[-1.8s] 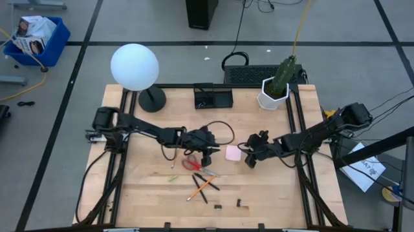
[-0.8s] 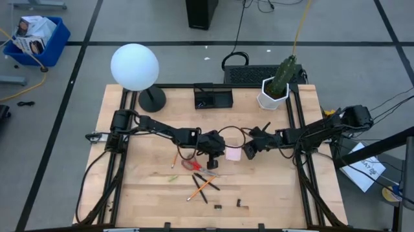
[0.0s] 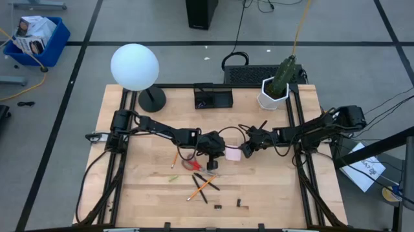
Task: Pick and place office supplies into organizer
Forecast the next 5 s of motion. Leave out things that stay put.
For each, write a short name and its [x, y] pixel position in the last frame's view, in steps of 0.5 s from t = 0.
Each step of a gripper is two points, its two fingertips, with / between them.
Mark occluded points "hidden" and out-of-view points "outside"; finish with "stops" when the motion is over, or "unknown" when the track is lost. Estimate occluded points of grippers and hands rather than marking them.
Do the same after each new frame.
pink sticky note pad: [234, 153] [233, 153] [230, 151] [224, 141] [223, 126] [224, 112] [226, 98] [225, 98] stops
robot's left gripper: [223, 155]/[223, 155] [224, 150]/[225, 152] [220, 148]/[221, 154] [216, 149]/[217, 158] [212, 147]/[213, 156] [215, 148]/[215, 158] stops
robot's right gripper: [238, 149]/[241, 147] [239, 149]/[239, 149] [235, 146]/[235, 146] [232, 135]/[232, 135] [228, 115]/[228, 115] [233, 94]/[233, 94] [232, 93]/[232, 93] [228, 91]/[228, 91] [227, 94]/[229, 92] [226, 107]/[229, 102] [242, 144]/[242, 138]

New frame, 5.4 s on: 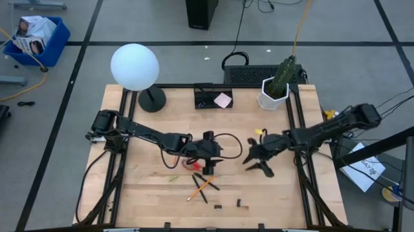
black binder clip: [239, 202] [239, 202] [239, 202] [239, 202] [239, 202] [239, 202] [238, 203] [233, 197] [223, 171] [213, 140] [203, 115]
robot's left gripper: [223, 149]/[223, 159] [226, 151]/[228, 161] [238, 148]/[239, 159] [232, 155]/[230, 168] [228, 141]/[231, 153] [227, 150]/[229, 162] [227, 150]/[229, 161] [222, 148]/[224, 159] [204, 150]/[209, 161] [187, 149]/[194, 157] [186, 152]/[190, 161]
robot's right gripper: [246, 171]/[243, 165] [256, 183]/[252, 179] [251, 192]/[246, 187] [244, 193]/[241, 188] [243, 203]/[239, 199] [241, 207]/[236, 203] [240, 208]/[237, 205] [234, 200]/[234, 199] [222, 170]/[222, 170] [211, 139]/[211, 139] [209, 110]/[209, 109]

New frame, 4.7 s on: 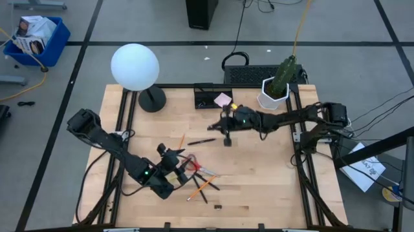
black binder clip: [209, 128] [199, 106] stops
robot's left gripper: [185, 149]/[191, 158] [185, 153]/[187, 163] [183, 154]/[184, 164] [183, 154]/[184, 165] [183, 154]/[184, 165] [183, 155]/[184, 165] [184, 155]/[185, 164] [184, 153]/[185, 162] stops
robot's right gripper: [209, 126]/[209, 126] [208, 107]/[208, 107] [202, 95]/[202, 95] [206, 94]/[206, 93] [204, 95]/[205, 94] [197, 129]/[197, 128] [208, 174]/[208, 173] [209, 188]/[206, 182] [206, 188]/[202, 182] stops

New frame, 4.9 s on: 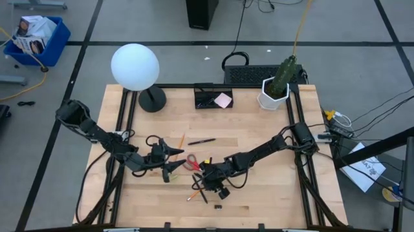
orange pencil: [201, 188] [199, 182] [197, 177] [197, 169] [208, 150] [213, 142] [212, 142] [213, 148] [216, 146] [209, 124] [202, 102]
robot's left gripper: [184, 152]/[186, 161] [184, 152]/[186, 161] [184, 150]/[186, 159] [184, 141]/[186, 150] [198, 138]/[200, 146] [207, 140]/[210, 149] [208, 142]/[209, 146] [209, 144]/[209, 146] [208, 142]/[208, 143] [202, 115]/[202, 116] [197, 92]/[197, 92]
robot's right gripper: [204, 190]/[201, 185] [203, 188]/[201, 186] [200, 182]/[200, 181] [203, 166]/[203, 165] [217, 145]/[217, 144] [218, 143]/[218, 142] [218, 144]/[218, 143] [218, 153]/[218, 150] [230, 161]/[230, 156] [237, 164]/[238, 159] [237, 163]/[238, 159]

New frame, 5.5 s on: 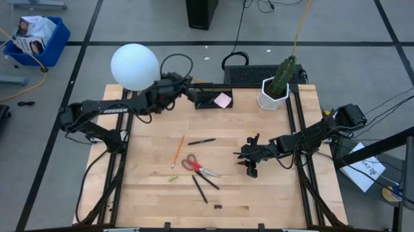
orange pencil: [195, 81] [198, 85] [199, 89] stops
robot's left gripper: [191, 77]/[191, 77] [194, 79]/[195, 79] [195, 78]/[198, 79] [208, 97]/[210, 99] [215, 127]/[216, 130] [202, 141]/[203, 144] [192, 143]/[193, 146] [192, 145]/[193, 148] stops
robot's right gripper: [237, 163]/[237, 159] [236, 161]/[237, 157] [236, 161]/[237, 157] [237, 162]/[237, 157] [235, 169]/[235, 164] [231, 165]/[231, 160] [219, 143]/[219, 138] [210, 142]/[210, 137] [211, 139]/[211, 135] [213, 141]/[213, 137] [210, 144]/[210, 140]

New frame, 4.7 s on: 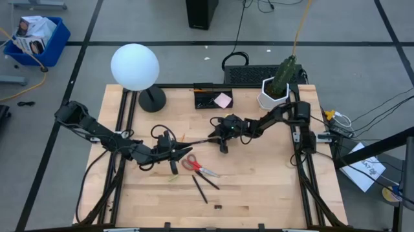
black pen: [201, 141] [204, 142] [206, 143] [208, 144] [211, 148] [210, 146] [207, 144] [204, 141] [203, 140] [203, 139] [205, 125]
robot's left gripper: [191, 145]/[192, 148] [192, 147]/[193, 150] [193, 143]/[193, 146] [193, 140]/[194, 143] [193, 139]/[195, 143] [194, 139]/[196, 147] [197, 138]/[199, 146] [197, 135]/[200, 143] [198, 137]/[199, 139] [198, 137]/[199, 138] [199, 124]/[200, 125]
robot's right gripper: [210, 142]/[210, 138] [212, 144]/[212, 141] [211, 142]/[211, 141] [214, 145]/[213, 144] [216, 149]/[216, 148] [216, 147]/[216, 146] [212, 144]/[212, 143] [208, 141]/[208, 139] [208, 141]/[208, 139] [209, 144]/[208, 139] [223, 136]/[223, 130]

